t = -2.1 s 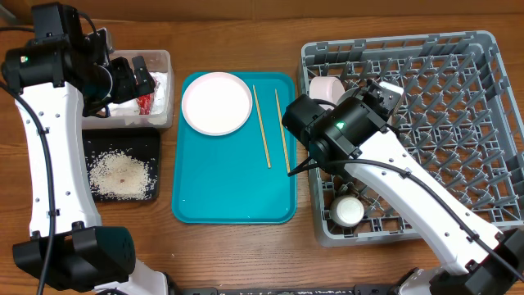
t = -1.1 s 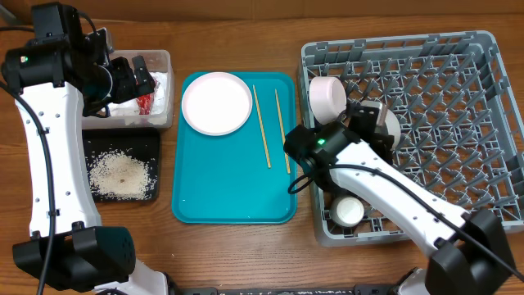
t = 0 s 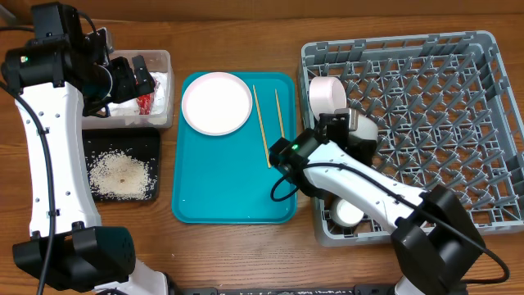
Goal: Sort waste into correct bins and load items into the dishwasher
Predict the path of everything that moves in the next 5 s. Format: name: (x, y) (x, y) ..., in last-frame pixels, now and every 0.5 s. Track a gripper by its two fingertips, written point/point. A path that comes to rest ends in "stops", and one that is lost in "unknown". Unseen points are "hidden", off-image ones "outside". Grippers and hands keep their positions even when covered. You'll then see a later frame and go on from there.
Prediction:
pale grey bowl: (356, 133) (350, 139) (339, 150) (337, 156) (337, 159) stops
pink plate: (217, 103) (217, 103) (217, 103) (217, 103) (217, 103) (215, 108) (213, 113) (252, 47) (382, 33) (382, 60) (373, 73)
robot's right gripper: (381, 142)/(382, 142) (366, 150)/(378, 148) (339, 150)/(356, 149) (273, 104)/(297, 105) (241, 108)/(256, 110) (243, 121)/(252, 123) (251, 125)/(251, 125) (310, 45)/(310, 45) (422, 44)/(422, 44) (413, 59)/(416, 59) (374, 51)/(418, 45)

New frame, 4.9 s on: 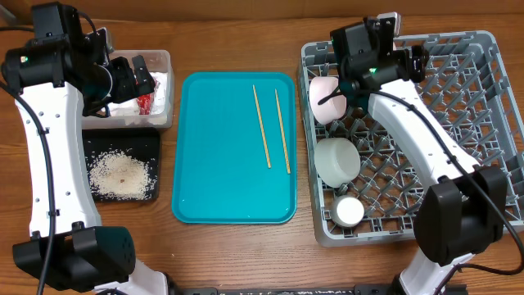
wooden chopstick: (262, 126) (262, 126) (262, 126) (265, 119) (271, 108) (276, 96) (373, 91) (418, 107) (412, 115) (406, 124) (402, 129)
robot's right gripper: (391, 57)/(432, 53) (278, 59)/(312, 53) (252, 121)/(272, 116) (265, 133)/(275, 130) (270, 133)/(271, 133) (283, 96)/(283, 96) (378, 91)/(379, 91) (419, 106)/(421, 106) (394, 98)/(413, 105) (271, 95)/(291, 92) (271, 129)/(288, 126)

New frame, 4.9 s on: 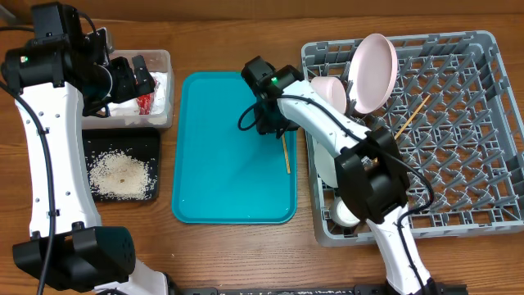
wooden chopstick: (282, 131) (274, 131) (277, 128) (323, 135) (370, 142) (407, 147) stops
robot's right gripper: (271, 128)/(288, 125) (275, 134)/(277, 133) (272, 105)/(272, 105) (423, 59)/(424, 59) (425, 94)/(446, 108) (430, 61)/(481, 92) (474, 48)/outside (424, 125)/(466, 135) (400, 159)/(439, 164) stops

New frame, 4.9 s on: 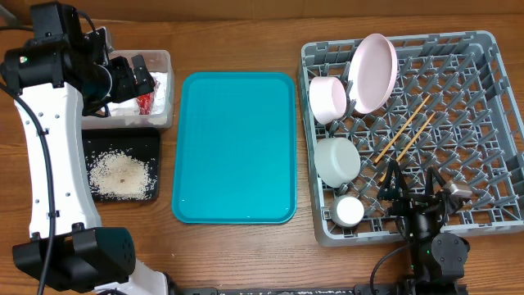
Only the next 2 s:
robot's left gripper: (113, 99)/(154, 83) (142, 62)/(190, 76) (156, 162)/(200, 173) (150, 169)/(195, 177) (150, 169)/(194, 177)

